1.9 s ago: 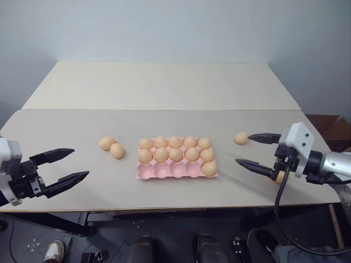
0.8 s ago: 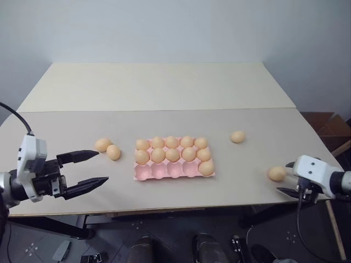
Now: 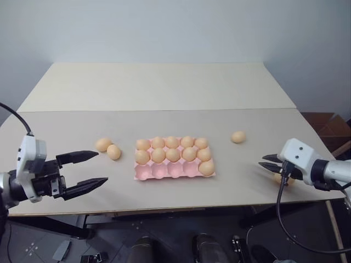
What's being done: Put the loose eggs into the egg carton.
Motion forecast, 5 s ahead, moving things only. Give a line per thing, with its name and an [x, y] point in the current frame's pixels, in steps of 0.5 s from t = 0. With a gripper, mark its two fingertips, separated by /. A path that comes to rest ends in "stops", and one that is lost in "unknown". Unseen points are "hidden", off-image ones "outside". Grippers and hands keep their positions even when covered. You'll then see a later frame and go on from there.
beige egg: [284, 177] [286, 174] [285, 173] [266, 161] [188, 155] [191, 168] stops
beige egg: [240, 138] [240, 138] [240, 138] [240, 138] [240, 138] [240, 138] [240, 138] [240, 138] [240, 138] [240, 135] [211, 147]
left gripper: [99, 153]/[108, 178] [99, 153]/[109, 178] [99, 155]/[108, 180] [98, 154]/[108, 179] [95, 148]/[106, 174] [95, 150]/[106, 175] [92, 148]/[103, 173] [91, 148]/[103, 173] [89, 148]/[102, 172] [87, 148]/[100, 172] [86, 148]/[99, 172]
right gripper: [262, 157]/[258, 163] [295, 159]/[282, 181] [287, 164]/[277, 181] [264, 153]/[257, 165] [185, 147]/[181, 160] [190, 153]/[183, 173] [230, 130]/[218, 152] [271, 143]/[254, 158] [259, 137]/[244, 148] [240, 128]/[230, 138] [212, 140]/[202, 152]

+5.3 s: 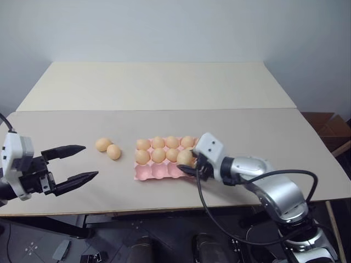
beige egg: [185, 158] [176, 165] [177, 170] stops
beige egg: [115, 151] [115, 151] [115, 151] [115, 151] [115, 151] [116, 151] [117, 152] [111, 152] [125, 155] [153, 163] [162, 169]
left gripper: [86, 147]/[99, 172] [82, 148]/[96, 171] [77, 149]/[92, 170] [76, 157]/[93, 173] [90, 146]/[109, 159] [109, 142]/[127, 153] [120, 146]/[132, 152] [120, 143]/[127, 149] [138, 144]/[142, 153] [165, 150]/[169, 164] [152, 144]/[160, 165]
right gripper: [189, 151]/[177, 166] [192, 146]/[179, 164] [206, 133]/[194, 156] [240, 134]/[231, 156] [241, 131]/[231, 154] [240, 130]/[230, 153] [241, 128]/[230, 152] [241, 130]/[228, 152] [239, 133]/[227, 156] stops

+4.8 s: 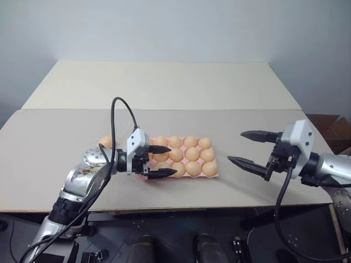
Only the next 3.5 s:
beige egg: [106, 144] [106, 144] [106, 144] [110, 145] [122, 148] [136, 158] [143, 168] [145, 170]
left gripper: [172, 150]/[178, 171] [114, 131]/[125, 152] [85, 138]/[103, 153] [89, 137]/[108, 148] [114, 141]/[127, 152] [136, 148]/[142, 161] [133, 141]/[141, 161] [70, 145]/[83, 166]

